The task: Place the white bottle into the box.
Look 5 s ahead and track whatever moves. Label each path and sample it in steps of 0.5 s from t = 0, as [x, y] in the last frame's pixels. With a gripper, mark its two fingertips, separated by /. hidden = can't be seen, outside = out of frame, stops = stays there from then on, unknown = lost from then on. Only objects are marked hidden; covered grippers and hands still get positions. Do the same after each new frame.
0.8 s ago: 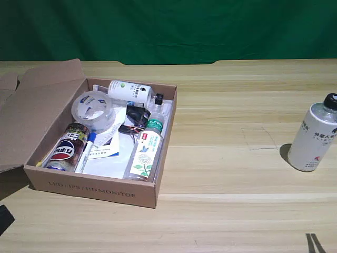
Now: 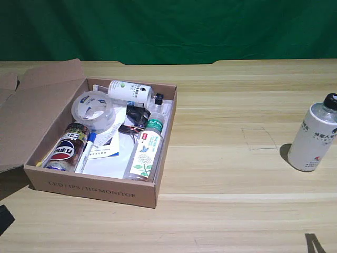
white bottle with black cap: [313, 135] [313, 135] [313, 135] [313, 135] [313, 135] [313, 135] [313, 135] [313, 134] [311, 132] [310, 128] [310, 124]
gripper: outside outside outside [336, 110]/outside [332, 145]/outside [322, 152]/outside [322, 121]/outside [317, 125]/outside [308, 123]/outside [289, 123]/[322, 123] [293, 129]/[325, 129]

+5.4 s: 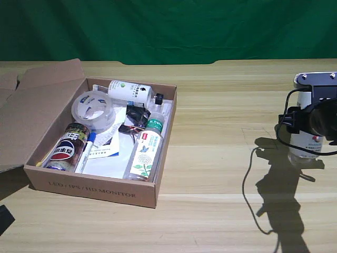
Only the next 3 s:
white bottle with black cap: [309, 121] [244, 106] [151, 109] [99, 118] [90, 130] [92, 134] [101, 130]
gripper: [296, 124]/[322, 123] [244, 111]/[268, 107] [118, 109]/[143, 99] [83, 129]/[106, 119] [82, 119]/[113, 107] outside [256, 35]/[256, 35]

